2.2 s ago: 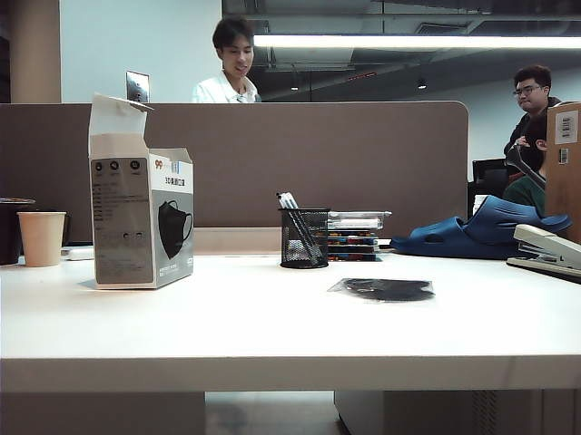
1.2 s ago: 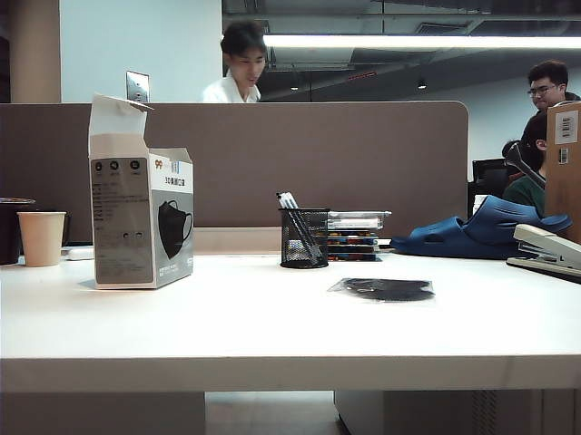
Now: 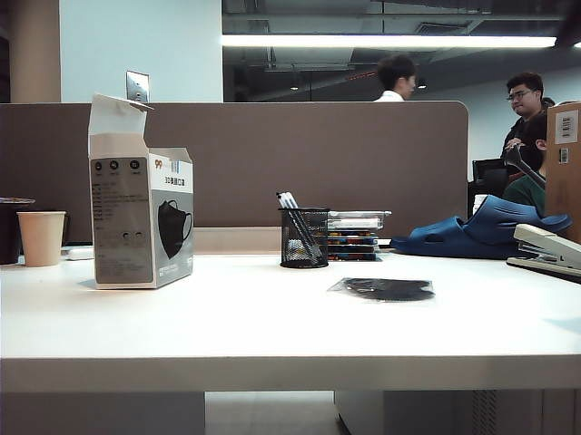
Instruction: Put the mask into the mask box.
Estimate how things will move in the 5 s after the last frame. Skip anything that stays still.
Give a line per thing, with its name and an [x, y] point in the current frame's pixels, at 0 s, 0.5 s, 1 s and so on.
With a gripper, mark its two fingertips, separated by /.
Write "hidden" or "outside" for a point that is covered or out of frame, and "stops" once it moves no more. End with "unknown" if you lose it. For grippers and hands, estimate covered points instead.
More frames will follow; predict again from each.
black mask in clear wrapper: [384, 289] [384, 289] [384, 289] [385, 289] [380, 283] [354, 248] [309, 194] [280, 165] [276, 155] [264, 141] [234, 111]
robot's left gripper: outside outside outside outside outside outside outside [7, 31]/[41, 29] [64, 73]/[100, 73] [83, 107]/[115, 110] [98, 117]/[110, 118]
robot's right gripper: [552, 44]/[554, 45] [400, 123]/[460, 144] [365, 224]/[423, 230] [362, 286]/[418, 280] [377, 293]/[396, 291] [347, 260]/[349, 261] [303, 187]/[305, 188] [270, 165]/[272, 167] [269, 152]/[271, 154] [260, 147]/[262, 149] [230, 109]/[231, 111]

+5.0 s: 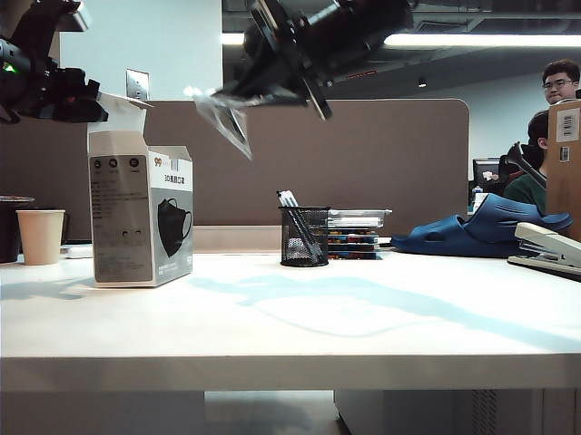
black mask in clear wrapper: [232, 110] [214, 104] [200, 89] [194, 72] [194, 85] [198, 101] [198, 96] [188, 92] [192, 101] [186, 106] [179, 106]
grey and white mask box: [140, 202] [161, 199] [179, 194] [186, 189] [178, 183] [170, 179] [165, 179] [160, 179] stops
robot's left gripper: [99, 116]/[110, 118] [125, 104]/[125, 104] [146, 93]/[147, 93] [155, 83]/[155, 83] [156, 68]/[156, 68] stops
robot's right gripper: [227, 105]/[229, 107] [214, 92]/[216, 95] [204, 77]/[205, 81] [191, 43]/[192, 47] [191, 86]/[193, 90] [187, 82]/[198, 112] [185, 39]/[204, 107] [190, 38]/[205, 95] [187, 58]/[222, 136] [204, 94]/[205, 98] [186, 60]/[216, 121]

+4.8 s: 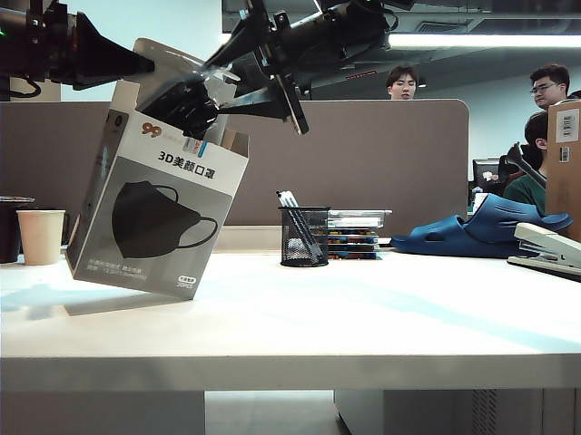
grey and white mask box: [158, 179] [157, 179] [154, 179] [146, 177] [103, 182] [142, 197] [150, 201] stops
robot's left gripper: [153, 66]/[154, 65] [152, 66]/[153, 66] [150, 66]/[150, 66] [147, 66]/[147, 65] [105, 84]/[105, 83] [101, 125]/[102, 125] [87, 140]/[119, 130] [93, 115]/[135, 96] outside outside outside
robot's right gripper: [193, 77]/[210, 110] [181, 48]/[214, 122] [195, 71]/[204, 90] [181, 33]/[212, 106] [223, 61]/[225, 65] [239, 76]/[241, 78] [240, 76]/[254, 92] [271, 50]/[297, 72] [388, 10]/[390, 11] outside outside

